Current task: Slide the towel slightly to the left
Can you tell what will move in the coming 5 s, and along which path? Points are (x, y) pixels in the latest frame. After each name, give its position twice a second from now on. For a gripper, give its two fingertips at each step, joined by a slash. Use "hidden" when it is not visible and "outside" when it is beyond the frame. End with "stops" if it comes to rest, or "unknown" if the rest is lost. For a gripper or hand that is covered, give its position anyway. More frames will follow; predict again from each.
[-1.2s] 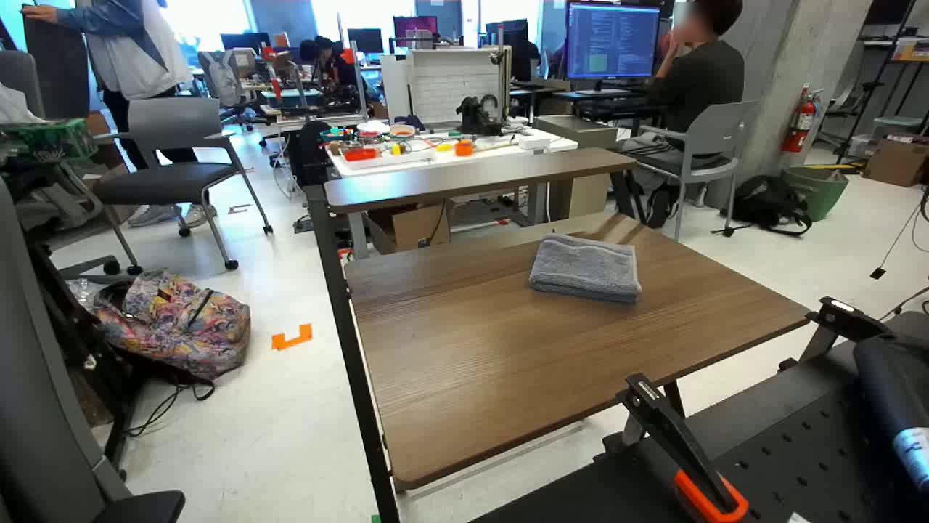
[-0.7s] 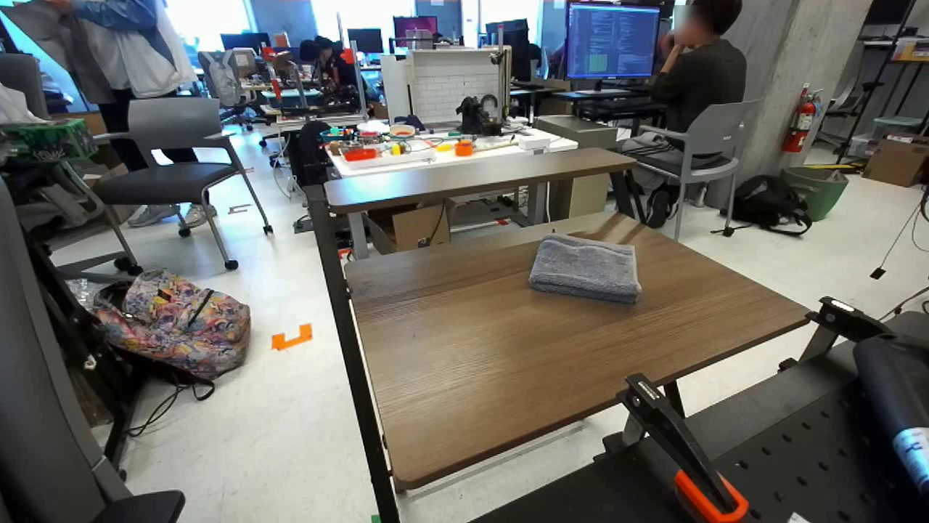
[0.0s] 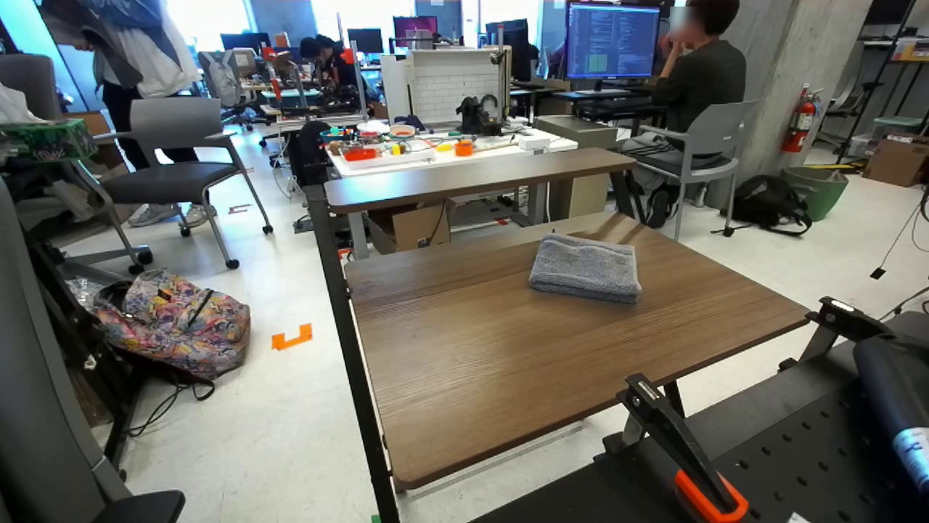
gripper: outside outside outside (718, 31)/(644, 29) (706, 82)/(638, 82) (701, 80)/(634, 81) (668, 139)/(608, 141) (641, 181)/(588, 185) (638, 222)/(589, 227) (633, 247)/(586, 252) (641, 275)/(593, 281)

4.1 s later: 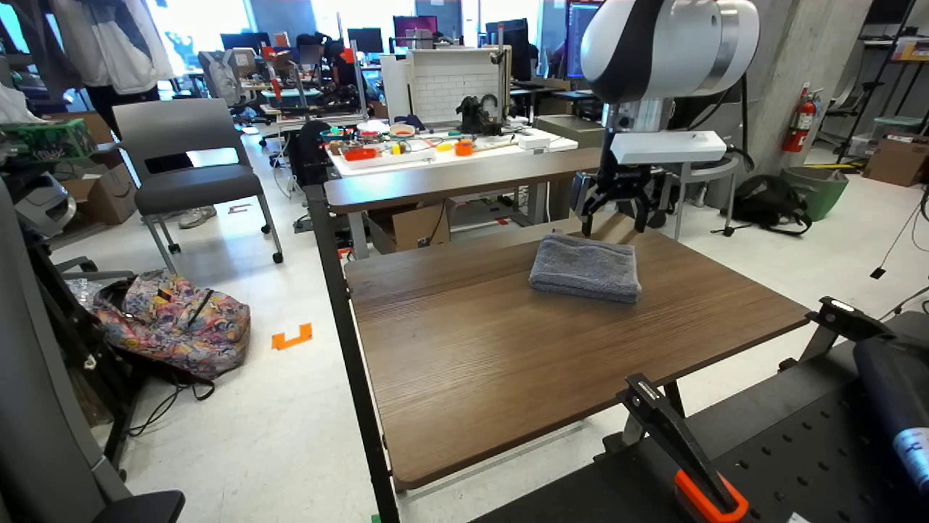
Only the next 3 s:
folded gray towel: (585, 269) (588, 275) (592, 282) (594, 289) (572, 310) (553, 327) (544, 333)
gripper: (637, 231)/(588, 235) (635, 255)/(587, 260) (642, 278)/(594, 286) (641, 302)/(593, 315) (622, 320)/(573, 339) (604, 334)/(552, 356) (598, 321)/(541, 341)

